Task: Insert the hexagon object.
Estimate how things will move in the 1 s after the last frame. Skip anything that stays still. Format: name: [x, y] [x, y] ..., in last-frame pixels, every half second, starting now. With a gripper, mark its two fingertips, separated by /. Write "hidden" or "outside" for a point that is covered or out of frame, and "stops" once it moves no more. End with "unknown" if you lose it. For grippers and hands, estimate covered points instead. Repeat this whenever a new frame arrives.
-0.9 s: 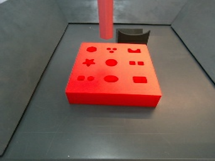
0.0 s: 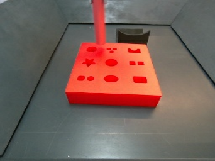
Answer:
red hexagonal peg: [99, 17] [94, 21] [88, 24]
robot gripper: [91, 3]/[105, 3] [85, 8]/[99, 8] [80, 11]/[93, 11]

